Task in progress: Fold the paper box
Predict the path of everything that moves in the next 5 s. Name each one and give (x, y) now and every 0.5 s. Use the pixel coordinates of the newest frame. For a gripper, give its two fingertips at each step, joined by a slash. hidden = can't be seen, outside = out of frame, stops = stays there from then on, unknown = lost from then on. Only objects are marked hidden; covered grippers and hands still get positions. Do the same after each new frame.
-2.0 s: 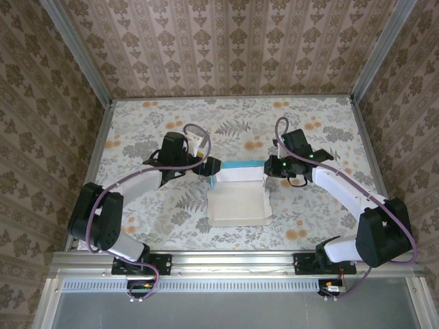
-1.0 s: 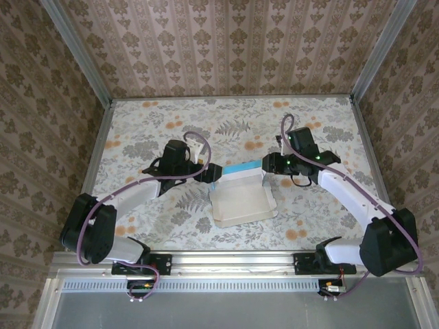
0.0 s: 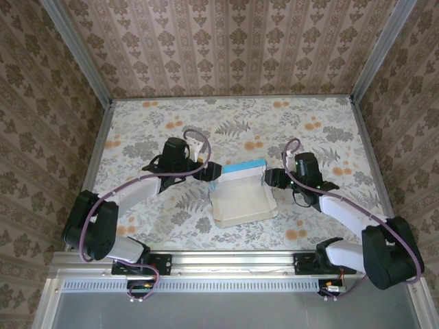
robot's left gripper: (203, 162)/(220, 168) (203, 160)/(220, 166) (205, 156)/(221, 164) (214, 141)/(227, 149) (239, 142)/(249, 150) (246, 147)/(256, 156) (246, 149)/(256, 158) (246, 149)/(256, 158) (247, 150)/(256, 159) (247, 151)/(256, 160) (249, 154)/(257, 161)
robot's right gripper: (266, 174)/(276, 173) (257, 171)/(267, 169) (257, 168)/(267, 165) (257, 168)/(267, 165) (257, 169)/(267, 167) (257, 169)/(267, 167) (261, 171)/(271, 168) (276, 176)/(284, 176) (275, 177)/(283, 178) (264, 173)/(271, 172) (259, 169)/(264, 168)

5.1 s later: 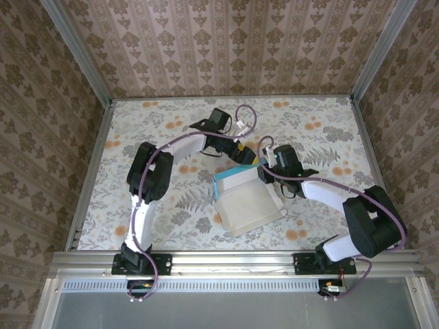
blue and white paper box: (246, 198) (243, 195) (241, 193) (241, 193) (241, 193) (241, 192) (241, 192) (239, 193) (230, 185) (225, 182) (223, 182)
robot's left gripper: (249, 155)/(257, 162) (250, 156)/(257, 161) (244, 156)/(253, 161) (240, 152)/(250, 159) (246, 145)/(256, 156) (252, 149)/(262, 160) (255, 154)/(259, 158) (233, 153)/(238, 155) (206, 161)/(210, 158) (199, 165)/(202, 161) (196, 164)/(200, 159)
robot's right gripper: (259, 169)/(264, 168) (260, 166)/(262, 166) (255, 167)/(262, 165) (250, 175)/(271, 170) (264, 171)/(286, 171) (275, 172)/(296, 174) (275, 172)/(296, 174) (271, 176)/(292, 178) (259, 173)/(276, 176) (247, 179)/(262, 181) (243, 172)/(245, 172)

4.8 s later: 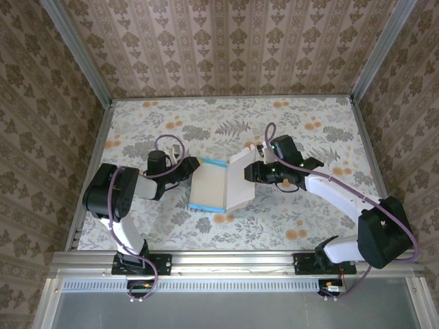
blue and white paper box: (224, 181) (222, 182) (225, 185) (228, 192) (228, 196) (227, 197) (228, 197) (229, 197) (230, 197) (230, 196) (230, 193)
robot's left gripper: (197, 166)/(201, 162) (182, 160)/(191, 155) (182, 156)/(193, 156) (196, 160)/(206, 164) (207, 155)/(211, 160) (213, 162)/(216, 166) (213, 166)/(216, 169) (210, 168)/(213, 171) (212, 169)/(214, 171) (207, 170)/(208, 171) (202, 170)/(203, 171)
robot's right gripper: (244, 175)/(250, 176) (245, 171)/(245, 171) (243, 168)/(243, 168) (242, 173)/(242, 173) (240, 175)/(240, 175) (239, 176)/(240, 176) (239, 174)/(240, 174) (238, 173)/(238, 173) (239, 174)/(239, 174) (243, 176)/(258, 167) (257, 176)/(270, 174)

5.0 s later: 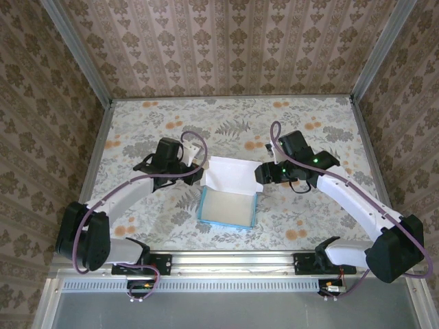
blue and white paper box: (230, 193) (230, 193) (230, 191) (229, 182) (230, 166) (226, 166) (228, 172) (228, 177) (228, 182) stops
robot's left gripper: (201, 170)/(203, 171) (200, 171)/(202, 172) (200, 171)/(202, 171) (200, 167)/(202, 167) (201, 152)/(202, 152) (200, 153)/(202, 153) (199, 160)/(202, 161) (201, 167)/(204, 167) (201, 175)/(203, 175) (200, 178)/(203, 178) (198, 188)/(209, 192)
robot's right gripper: (257, 176)/(270, 174) (256, 170)/(265, 169) (258, 171)/(261, 171) (256, 165)/(257, 165) (252, 145)/(253, 145) (252, 149)/(253, 149) (252, 154)/(253, 154) (253, 160)/(254, 160) (253, 168)/(254, 168) (255, 174)/(256, 174) (255, 174)/(257, 174)

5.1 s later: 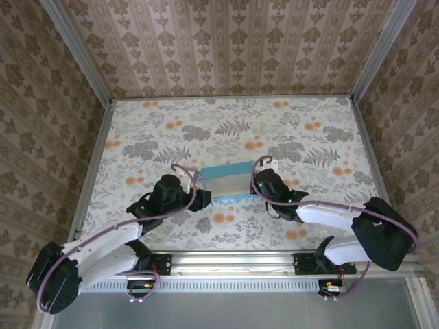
blue and white paper box: (228, 181) (229, 181) (232, 180) (233, 180) (233, 179) (233, 179) (233, 179) (235, 178) (236, 177) stops
robot's left gripper: (200, 189)/(211, 193) (193, 179)/(204, 179) (198, 186)/(209, 184) (195, 182)/(207, 180) (198, 178)/(210, 176) (205, 180)/(215, 177) (208, 178)/(216, 176) (209, 177)/(216, 175) (209, 177)/(216, 175) (212, 179)/(219, 177) (212, 181)/(220, 179)
robot's right gripper: (255, 174)/(257, 174) (256, 179)/(258, 179) (252, 186)/(263, 185) (258, 179)/(274, 181) (252, 170)/(264, 175) (250, 173)/(260, 176) (251, 173)/(258, 175) (254, 177)/(263, 180) stops

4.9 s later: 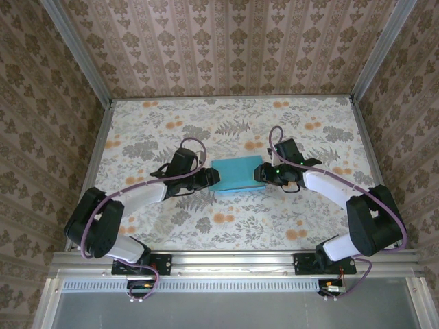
robot's left gripper: (213, 181)/(219, 178) (213, 184)/(220, 181) (210, 186)/(217, 183) (224, 176)/(231, 175) (226, 182)/(233, 181) (225, 185)/(232, 184) (222, 184)/(231, 184) (206, 181)/(225, 181) (211, 188)/(229, 187) (214, 189)/(231, 187) (216, 189)/(233, 188)
robot's right gripper: (255, 177)/(264, 178) (256, 178)/(263, 180) (260, 183)/(269, 184) (266, 178)/(273, 179) (263, 180)/(267, 180) (263, 185)/(267, 185) (261, 181)/(269, 182) (259, 178)/(278, 182) (255, 181)/(273, 185) (253, 183)/(271, 187) (253, 183)/(270, 188)

